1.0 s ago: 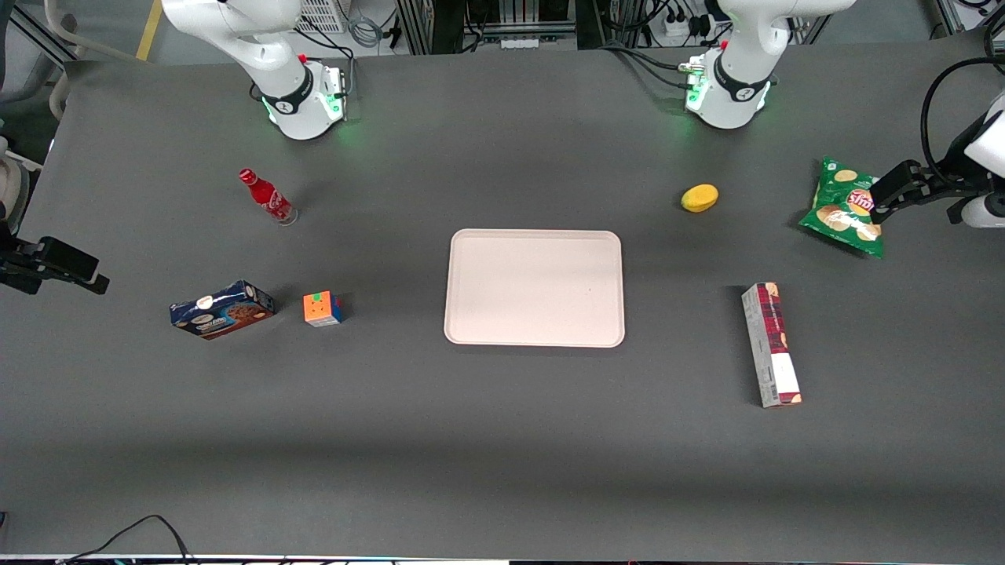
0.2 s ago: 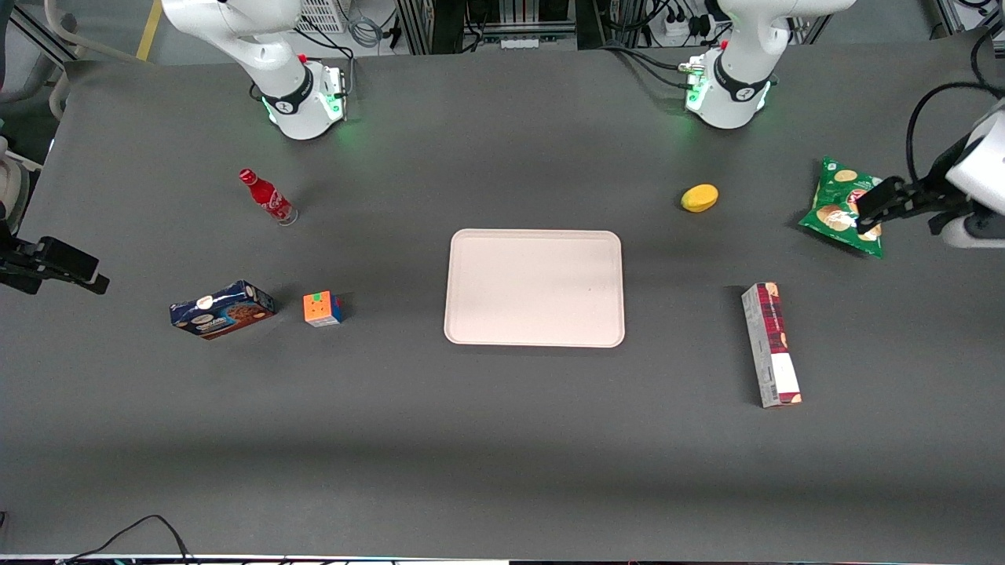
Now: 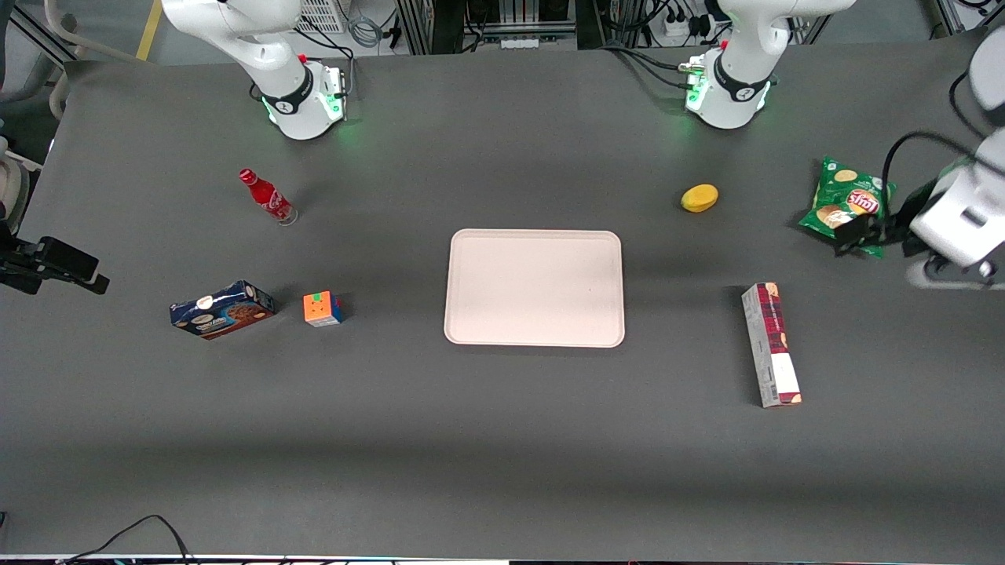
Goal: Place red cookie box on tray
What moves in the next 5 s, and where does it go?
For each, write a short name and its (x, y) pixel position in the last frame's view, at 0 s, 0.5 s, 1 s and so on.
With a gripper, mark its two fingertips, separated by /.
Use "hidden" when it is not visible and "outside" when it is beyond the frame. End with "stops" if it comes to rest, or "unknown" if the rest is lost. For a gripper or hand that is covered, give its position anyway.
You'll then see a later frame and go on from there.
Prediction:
red cookie box: (771, 344) (771, 344) (771, 344) (771, 344) (774, 333) (777, 318) (780, 304) (681, 282) (617, 281) (597, 286) (598, 284)
gripper: (840, 248)/(903, 248) (794, 319)/(848, 320) (765, 343)/(813, 344) (748, 346)/(791, 347) (761, 347)/(774, 347) (773, 347)/(782, 347) (774, 309)/(783, 310) (655, 273)/(664, 273) (612, 284)/(620, 284) (591, 289)/(598, 289) (593, 286)/(600, 286)

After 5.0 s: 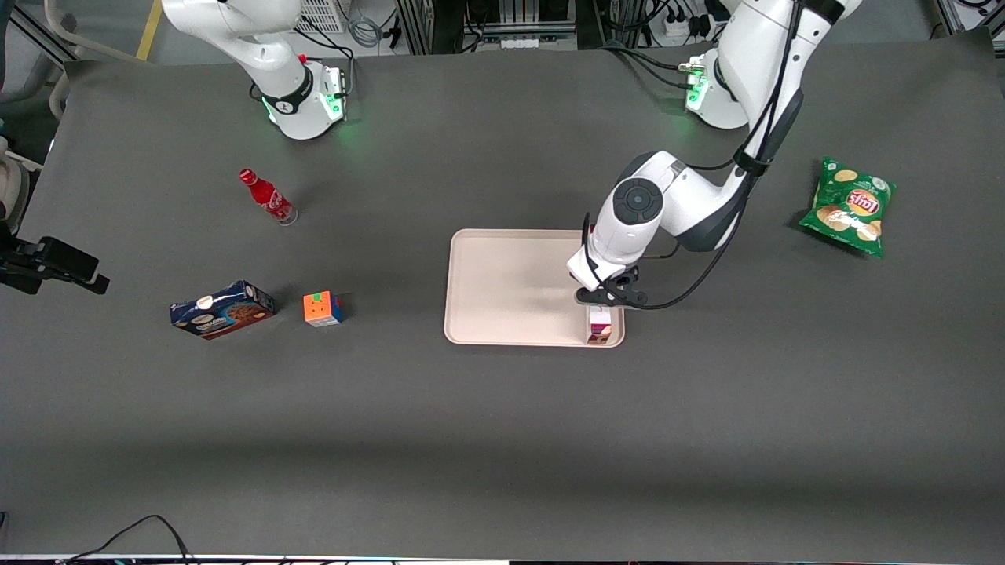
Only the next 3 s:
gripper: (593, 286)/(600, 287) (596, 288)/(605, 288) (586, 294)/(625, 295) (644, 311)/(695, 310) (775, 300)/(838, 296) (877, 239)/(949, 233) unknown

